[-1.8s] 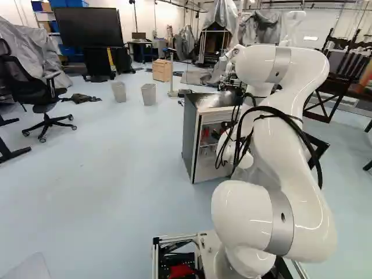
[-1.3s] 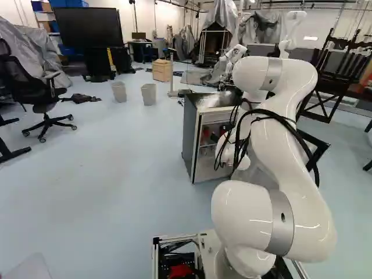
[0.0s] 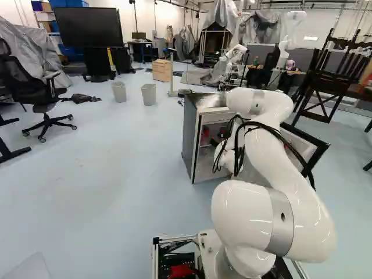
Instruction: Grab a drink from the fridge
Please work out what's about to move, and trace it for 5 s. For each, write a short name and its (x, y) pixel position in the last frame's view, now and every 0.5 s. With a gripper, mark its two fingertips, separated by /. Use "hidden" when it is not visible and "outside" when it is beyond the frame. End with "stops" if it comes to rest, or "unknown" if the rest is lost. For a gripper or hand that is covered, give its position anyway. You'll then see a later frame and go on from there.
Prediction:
robot's right gripper: (213, 138)/(230, 139) (214, 136)/(231, 138) (214, 137)/(230, 138) (214, 138)/(230, 139) (215, 139)/(230, 140) (215, 138)/(230, 139) (216, 138)/(231, 138) (216, 135)/(231, 136) (215, 133)/(230, 133) stops

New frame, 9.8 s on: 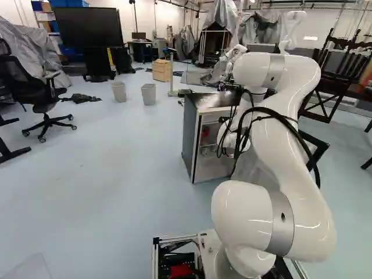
red soda can: hidden hidden hidden hidden hidden hidden hidden hidden (225, 106) (222, 102) (220, 100)
robot's right gripper: (219, 133)/(226, 134) (219, 133)/(226, 134) (220, 130)/(227, 131) (221, 126)/(228, 126) (222, 122)/(229, 122) (223, 117)/(231, 118) (224, 112)/(232, 112) (224, 105)/(232, 105) (223, 100)/(231, 100) (220, 98)/(228, 98) (217, 96)/(225, 96)

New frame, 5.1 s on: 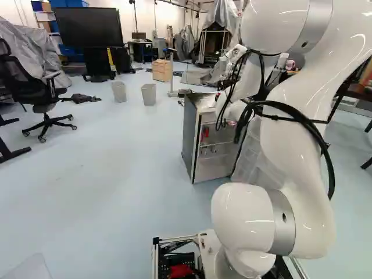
robot's right gripper: (217, 96)/(224, 95) (215, 95)/(222, 94) (213, 97)/(220, 97) (213, 98)/(220, 97) (209, 99)/(228, 98) (216, 101)/(236, 100) (224, 100)/(245, 100) (236, 101)/(257, 102) (247, 103)/(270, 107) (258, 106)/(281, 112) (266, 108)/(289, 117)

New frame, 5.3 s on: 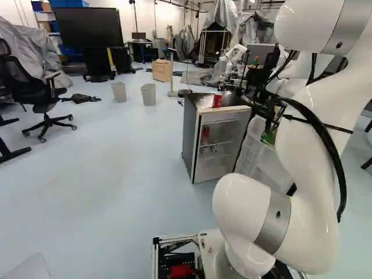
mini fridge door: (274, 159) (274, 159) (274, 159) (274, 159) (274, 159) (274, 159) (274, 159) (273, 159) (272, 160) (270, 160) (266, 161)
robot's right gripper: (270, 108)/(293, 119) (276, 108)/(297, 121) (280, 110)/(300, 124) (286, 110)/(306, 125) (291, 112)/(311, 126) (289, 117)/(309, 132) (285, 122)/(304, 137) (283, 124)/(302, 140) (283, 126)/(302, 142) (282, 128)/(301, 144) (279, 129)/(298, 146)

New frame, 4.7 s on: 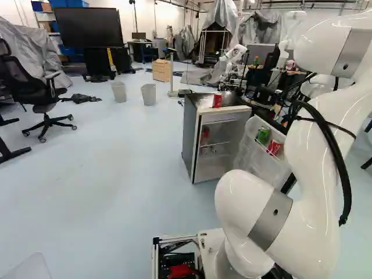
mini fridge door: (269, 160) (263, 161) (257, 162) (251, 162) (245, 162) (239, 161) (233, 160) (229, 159) (227, 158) (225, 156) (224, 154)
robot's right gripper: (281, 128)/(300, 145) (277, 129)/(297, 146) (273, 130)/(293, 147) (268, 131)/(288, 148) (262, 131)/(282, 148) (255, 132)/(276, 148) (248, 132)/(269, 148) (241, 132)/(262, 148) (233, 132)/(254, 147) (224, 131)/(245, 145) (216, 130)/(237, 142)

